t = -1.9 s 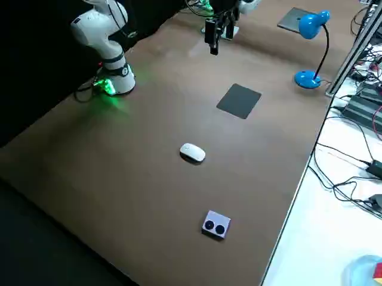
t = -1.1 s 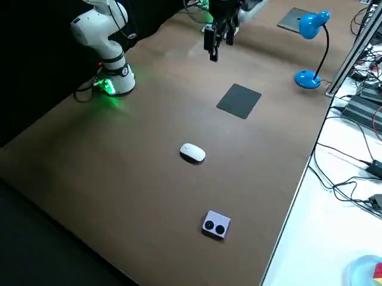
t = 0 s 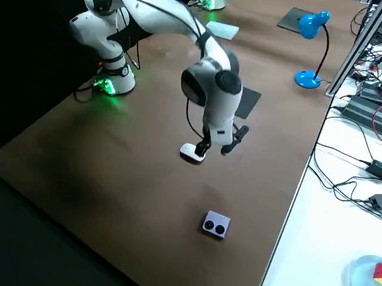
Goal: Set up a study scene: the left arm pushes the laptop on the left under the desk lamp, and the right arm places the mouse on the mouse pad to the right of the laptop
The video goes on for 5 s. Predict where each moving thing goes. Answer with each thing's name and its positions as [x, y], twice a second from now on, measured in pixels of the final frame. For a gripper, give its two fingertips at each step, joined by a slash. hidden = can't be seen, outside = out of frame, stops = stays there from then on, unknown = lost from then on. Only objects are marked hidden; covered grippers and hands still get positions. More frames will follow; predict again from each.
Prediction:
white computer mouse: [193, 153] [193, 153] [193, 153] [193, 153] [195, 153] [204, 144] [225, 120] [247, 96] [245, 95] [242, 95] [240, 98]
closed silver laptop: [300, 21] [300, 21] [300, 21] [300, 21] [300, 21] [300, 22] [300, 23] [299, 24] [296, 30] [292, 36] [287, 44]
left gripper: [199, 157]/[213, 141] [194, 162]/[207, 145] [190, 167]/[201, 148] [190, 165]/[199, 149] [194, 163]/[200, 149] [203, 153]/[208, 141] [225, 128]/[230, 117] [246, 104]/[251, 93] [245, 102]/[249, 91] [242, 103]/[246, 92] [239, 104]/[245, 93]
right gripper: outside outside outside [305, 1]/[317, 5] [303, 6]/[316, 10] [302, 9]/[314, 13] [301, 11]/[314, 15] [300, 12]/[313, 16] [297, 18]/[311, 21] [294, 23]/[308, 27] [289, 30]/[303, 34]

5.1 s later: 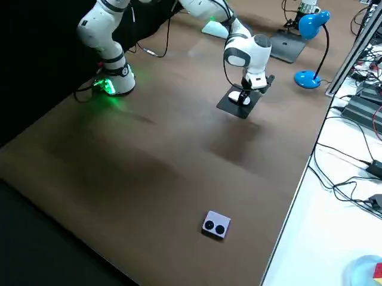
closed silver laptop: [285, 46] [279, 52] [273, 57] [268, 61] [264, 64] [260, 67] stops
left gripper: [239, 105]/[244, 94] [246, 96]/[253, 83] [253, 86]/[262, 71] [241, 78]/[251, 63] [229, 70]/[241, 54] [222, 65]/[235, 49] [224, 66]/[237, 50] [225, 67]/[238, 51] stops
right gripper: [287, 32]/[302, 36] [282, 37]/[297, 42] [276, 42]/[292, 47] [272, 45]/[287, 50] [267, 47]/[282, 52] [268, 44]/[283, 49] [279, 29]/[297, 33] [285, 21]/[305, 25] outside outside outside

